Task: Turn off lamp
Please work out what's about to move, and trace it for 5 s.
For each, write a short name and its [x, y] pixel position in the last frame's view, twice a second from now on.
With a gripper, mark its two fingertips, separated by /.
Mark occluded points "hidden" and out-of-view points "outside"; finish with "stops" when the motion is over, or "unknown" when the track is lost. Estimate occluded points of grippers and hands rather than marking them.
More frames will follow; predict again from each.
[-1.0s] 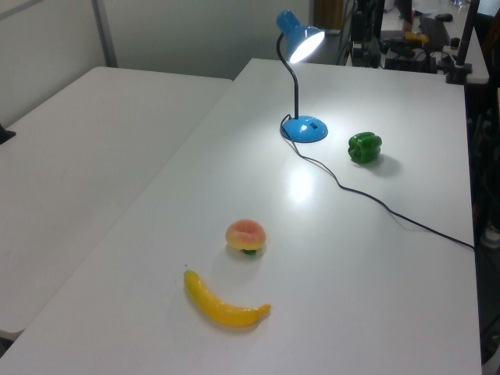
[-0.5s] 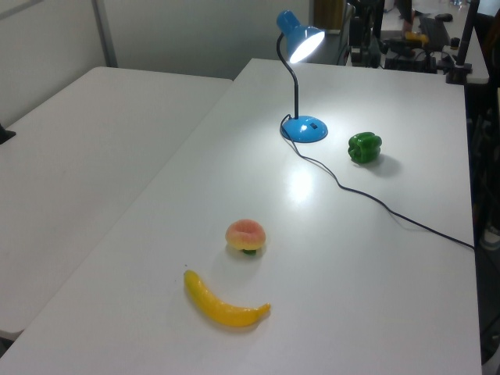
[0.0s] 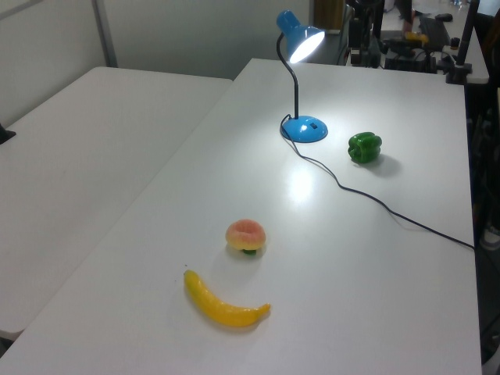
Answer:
gripper: [363, 47]/[355, 63] [361, 54]/[355, 66] [358, 63]/[358, 63] [357, 77]/[357, 77] [350, 106]/[350, 106] [341, 124]/[341, 124] [332, 127]/[332, 127] [323, 129]/[323, 129] [316, 126]/[316, 126] stops

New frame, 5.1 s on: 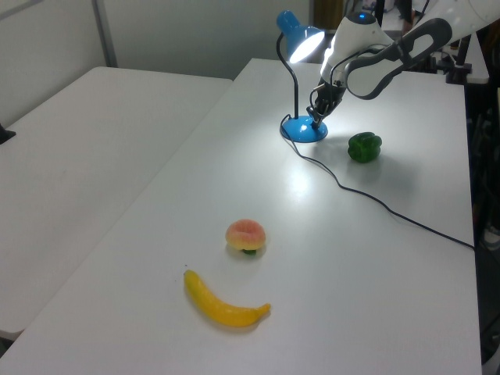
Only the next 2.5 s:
gripper: [314, 126]/[314, 126] [317, 129]/[317, 129] [324, 133]/[324, 133] [326, 125]/[326, 125] [334, 90]/[334, 90] [353, 66]/[352, 67]

